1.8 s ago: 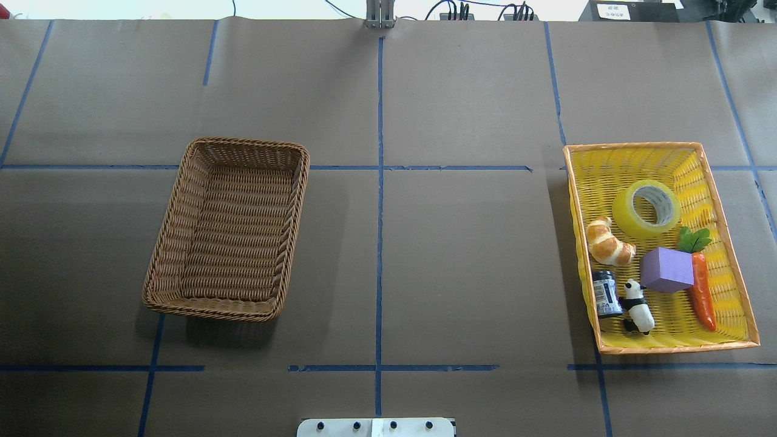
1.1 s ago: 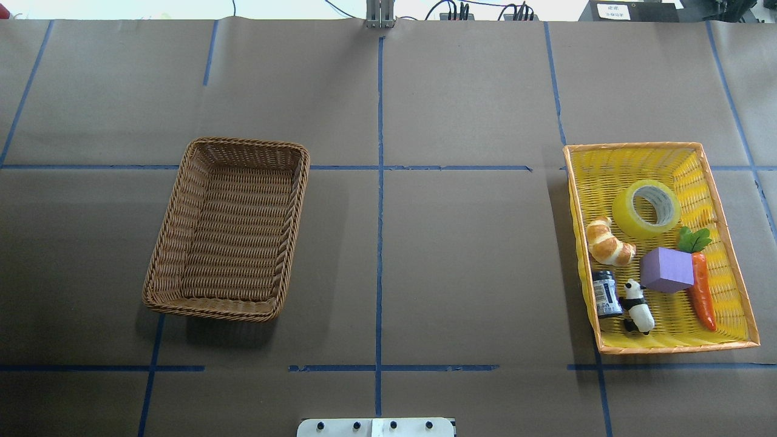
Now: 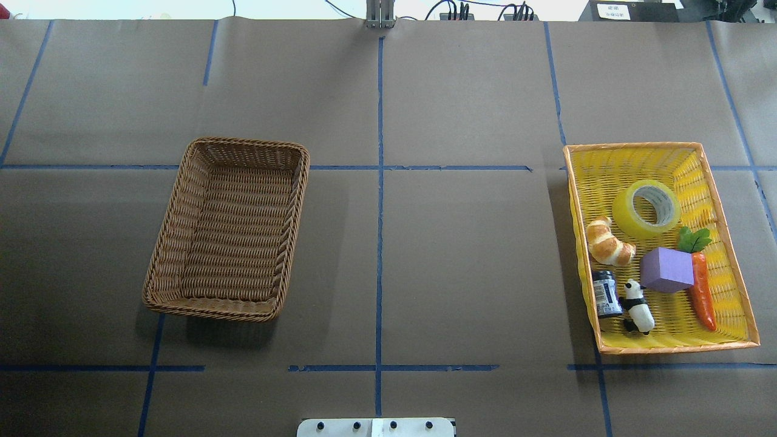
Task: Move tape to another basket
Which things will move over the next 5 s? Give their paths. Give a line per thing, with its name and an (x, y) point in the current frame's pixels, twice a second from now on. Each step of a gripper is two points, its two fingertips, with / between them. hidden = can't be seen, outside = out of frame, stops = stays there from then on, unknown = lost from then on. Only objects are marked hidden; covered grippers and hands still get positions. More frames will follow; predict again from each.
yellow tape roll: (647, 209) (647, 209) (647, 209) (647, 209) (647, 209) (647, 209) (647, 209) (647, 209) (635, 193) (615, 169) (595, 144)
robot's right gripper: outside outside outside (717, 154)/(761, 153) (670, 184)/(714, 184) (655, 199)/(698, 198) (644, 210)/(686, 208) (643, 213)/(679, 211) (653, 211)/(662, 210) (662, 180)/(670, 179) (626, 145)/(635, 147)

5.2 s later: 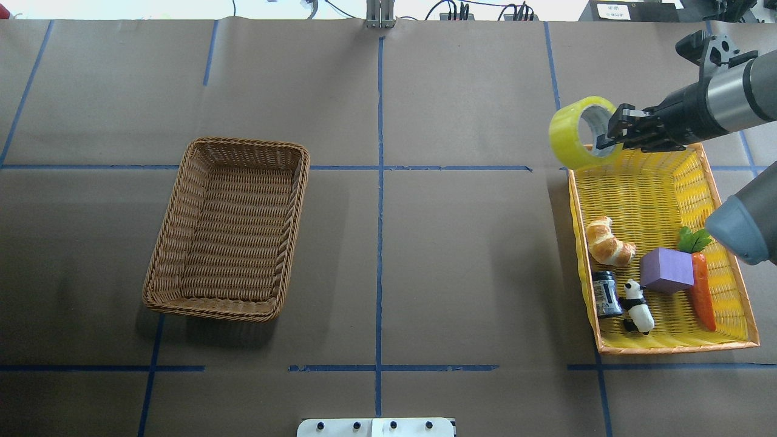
yellow tape roll: (585, 132) (529, 147) (463, 165) (378, 200) (349, 239) (335, 277) (335, 273) (335, 270) (336, 270) (340, 282) (345, 293)
robot's left gripper: outside (47, 149)/(78, 140) (152, 148)/(174, 117) (223, 183)/(229, 132) (285, 210)/(286, 145) (304, 227)/(306, 161) (319, 257)/(325, 193) (337, 283)/(342, 221) (343, 287)/(349, 227) (346, 284)/(351, 231) (355, 267)/(356, 254)
robot's right gripper: (598, 144)/(606, 148) (535, 161)/(542, 166) (434, 191)/(439, 197) (381, 217)/(386, 224) (351, 274)/(356, 280) (343, 294)/(348, 300) (342, 284)/(347, 290) (342, 282)/(347, 288) (342, 283)/(347, 289) (343, 283)/(348, 290) (345, 271)/(365, 301)

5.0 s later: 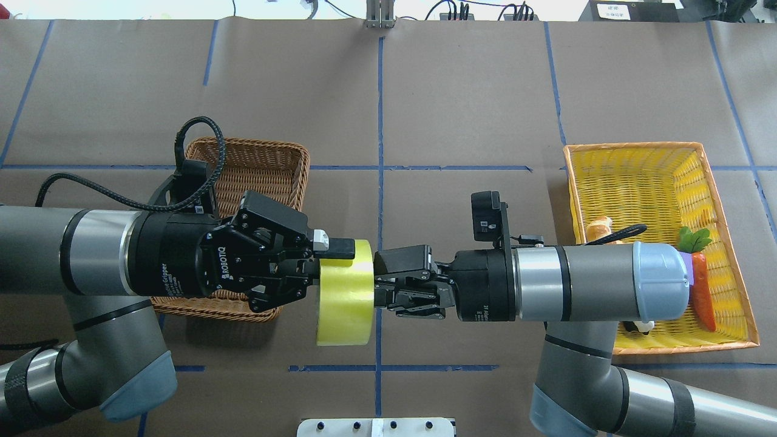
yellow tape roll: (346, 293) (324, 287) (258, 234) (241, 217) (224, 201) (216, 212) (223, 225) (231, 237) stops
robot's left gripper: (355, 267)/(357, 254) (338, 265)/(339, 252) (265, 203)/(266, 191) (247, 185)/(252, 178) (240, 191)/(248, 187) (234, 211)/(243, 211) (234, 242)/(244, 243) (208, 226)/(245, 233) (130, 174)/(178, 187) outside/(35, 155) outside
robot's right gripper: (345, 272)/(365, 301) (346, 271)/(366, 301) (370, 235)/(393, 266) (442, 145)/(474, 174) (514, 130)/(557, 140) (633, 152)/(676, 143) (727, 161)/(769, 146) outside outside outside outside

